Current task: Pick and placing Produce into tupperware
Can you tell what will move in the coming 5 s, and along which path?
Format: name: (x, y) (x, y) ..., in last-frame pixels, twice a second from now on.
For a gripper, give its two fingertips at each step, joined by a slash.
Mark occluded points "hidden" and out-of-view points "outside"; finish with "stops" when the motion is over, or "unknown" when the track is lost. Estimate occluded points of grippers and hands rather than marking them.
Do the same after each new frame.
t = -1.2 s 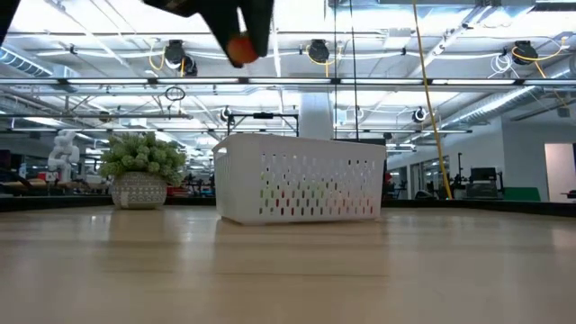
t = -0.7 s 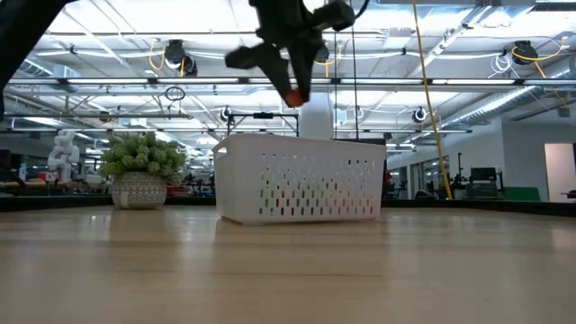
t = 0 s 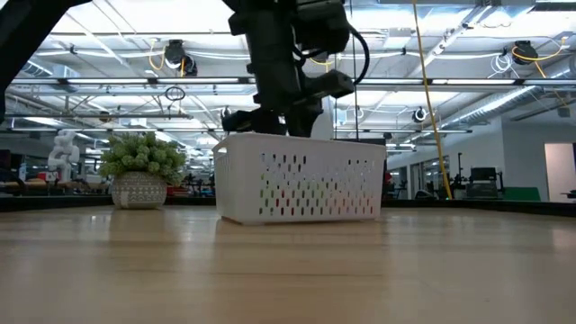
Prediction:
robot's left gripper: (292, 170)/(304, 167) (285, 176)/(299, 173) (285, 173)/(310, 168) (334, 82)/(360, 62) outside outside outside (103, 5)/outside (127, 46)/(126, 25) (162, 100)/(161, 85) (187, 103)/(188, 93)
robot's right gripper: outside outside outside outside outside outside outside outside outside (451, 27)/(439, 40) (439, 51)/(434, 60)

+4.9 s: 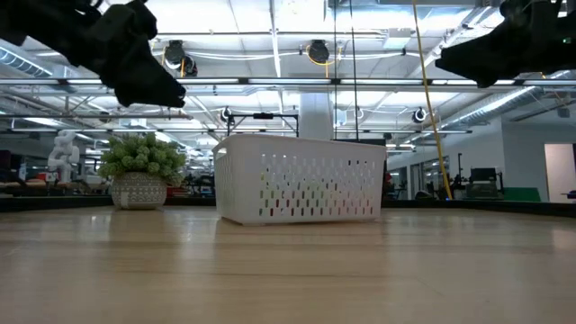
robot's left gripper: (185, 105)/(186, 94) (167, 75)/(164, 61) (152, 88)/(145, 74) (147, 96)/(139, 81) (148, 103)/(139, 89) stops

